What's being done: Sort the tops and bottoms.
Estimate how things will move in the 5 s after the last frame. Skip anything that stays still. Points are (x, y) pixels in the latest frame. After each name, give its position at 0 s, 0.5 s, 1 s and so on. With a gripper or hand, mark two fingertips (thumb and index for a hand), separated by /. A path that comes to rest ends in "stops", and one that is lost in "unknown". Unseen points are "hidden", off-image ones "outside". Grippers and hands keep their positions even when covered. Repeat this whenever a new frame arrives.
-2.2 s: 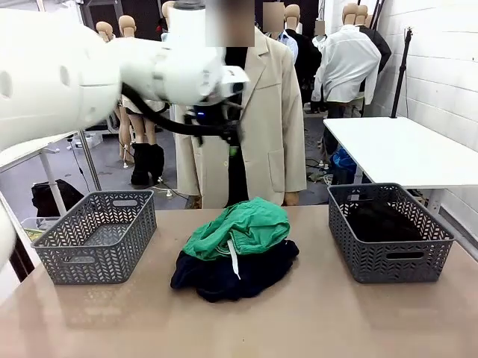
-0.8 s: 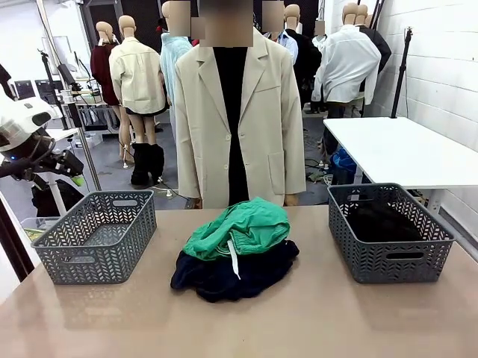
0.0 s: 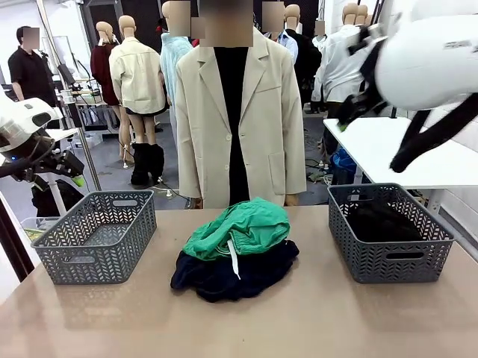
green drawstring shorts: (239, 229) (239, 229) (239, 229) (239, 229) (239, 229) (239, 230) (239, 230) (239, 230) (239, 227) (252, 193) (273, 134)
robot's right gripper: (367, 117)/(335, 131) (323, 153)/(298, 170) (330, 142)/(303, 159) (288, 199)/(270, 216) (276, 222)/(262, 239) (268, 205)/(256, 225) (268, 211)/(256, 231) (264, 217)/(258, 227) (260, 219)/(260, 220) (274, 161)/(274, 161) (289, 63)/(288, 63)

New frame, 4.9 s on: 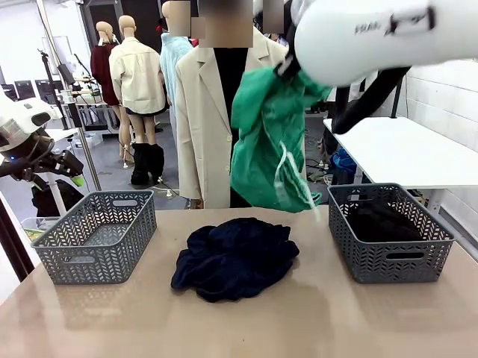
green drawstring shorts: (275, 139) (264, 116) (272, 111) (271, 113) (270, 113) (271, 113) (271, 113) (329, 106) (401, 98) (408, 158) (384, 189)
hand on the left: (201, 210)/(197, 215) (200, 210)/(196, 215) (200, 210)/(196, 215) (200, 210)/(196, 215) (189, 210)/(185, 215) (190, 210)/(186, 215) (200, 209)/(196, 214) (204, 209)/(200, 214) stops
hand on the right: outside outside (302, 203)/(308, 206) (356, 147)/(365, 150) (362, 126)/(373, 130) (359, 127)/(370, 132) (363, 130)/(374, 136) outside outside (369, 128)/(380, 134) (369, 128)/(381, 133)
robot's right gripper: (288, 78)/(288, 78) (292, 26)/(291, 27) (292, 28)/(291, 28) (292, 27)/(291, 28) (292, 27)/(291, 28) (292, 27)/(291, 28) (292, 27)/(291, 28) (338, 2)/(337, 2) (438, 8)/(437, 9) (449, 87)/(448, 88) (393, 156)/(393, 156)

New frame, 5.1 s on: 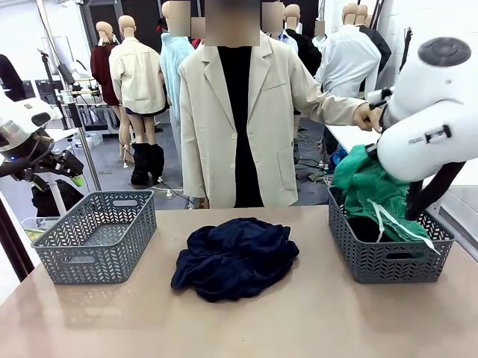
green drawstring shorts: (379, 195) (379, 194) (377, 201) (376, 210) stops
hand on the right: (369, 128)/(381, 133) (368, 129)/(378, 135) (367, 129)/(377, 136) (367, 130)/(377, 136) (367, 130)/(377, 136) (367, 130)/(377, 136) (367, 131)/(378, 136) (352, 154)/(358, 164) (301, 195)/(306, 201) (291, 203)/(295, 208) (291, 203)/(294, 208)
robot's left gripper: (79, 184)/(46, 186) (79, 184)/(46, 186) (79, 184)/(46, 186) (79, 184)/(46, 186) (79, 184)/(46, 186) (79, 183)/(46, 186) (79, 183)/(46, 186) (79, 183)/(46, 186) (79, 183)/(46, 186) (82, 182)/(49, 185) (158, 177)/(136, 165)
robot's right gripper: (383, 165)/(382, 165) (389, 160)/(388, 160) (387, 197)/(386, 198) (376, 217)/(375, 217) (390, 200)/(379, 202) (402, 181)/(373, 189) (406, 174)/(372, 184) (425, 171)/(388, 179) outside outside outside

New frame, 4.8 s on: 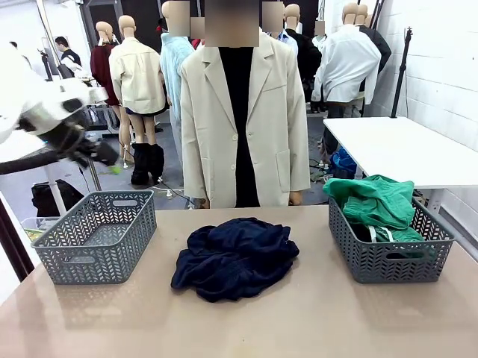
navy blue garment: (236, 252) (236, 252) (236, 252) (236, 252) (236, 252) (236, 252) (236, 252) (236, 252) (237, 249) (233, 236) (210, 196)
robot's left gripper: (121, 171)/(93, 166) (193, 204)/(178, 191) (197, 208)/(181, 194) (233, 217)/(219, 204) (242, 232)/(229, 219) (246, 245)/(232, 230) (240, 248)/(228, 234) (239, 244)/(233, 237) (239, 229)/(239, 229) (230, 195)/(230, 195) (193, 97)/(193, 97)

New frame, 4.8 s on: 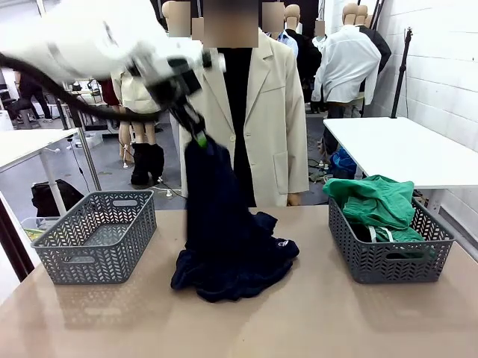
navy blue garment: (224, 220) (189, 159) (191, 126) (183, 119) (186, 118) (185, 119) (182, 118) (197, 121) (216, 89) (318, 81) (360, 111)
hand on the right: (290, 204)/(294, 210) (290, 204)/(294, 210) (291, 204)/(296, 209) (311, 190)/(318, 195) (362, 138)/(374, 142) (355, 129)/(366, 136) (350, 127)/(361, 134) (357, 130)/(368, 137) (364, 131)/(376, 139) (367, 131)/(379, 137) outside
robot's left gripper: (205, 145)/(204, 145) (182, 35)/(181, 35) outside outside outside outside outside outside outside outside (360, 6)/(359, 6)

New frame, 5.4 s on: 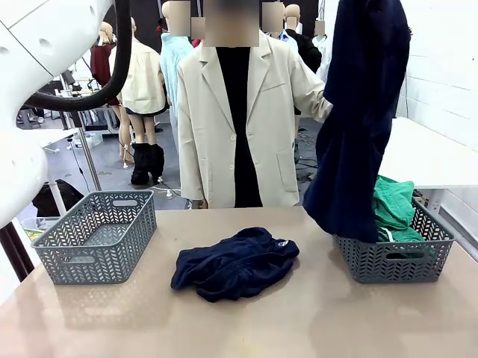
navy blue garment: (359, 116) (363, 119) (375, 133) (377, 173) (386, 208) (384, 213) (381, 218) (379, 223) (390, 232) stops
robot's left gripper: outside outside (382, 7)/(381, 6) (395, 74)/(394, 74) (406, 154)/(405, 154) (394, 178)/(393, 178) (392, 183)/(384, 177) (396, 177)/(379, 170) (384, 171)/(365, 166) (389, 172)/(370, 167) (344, 145)/(324, 141)

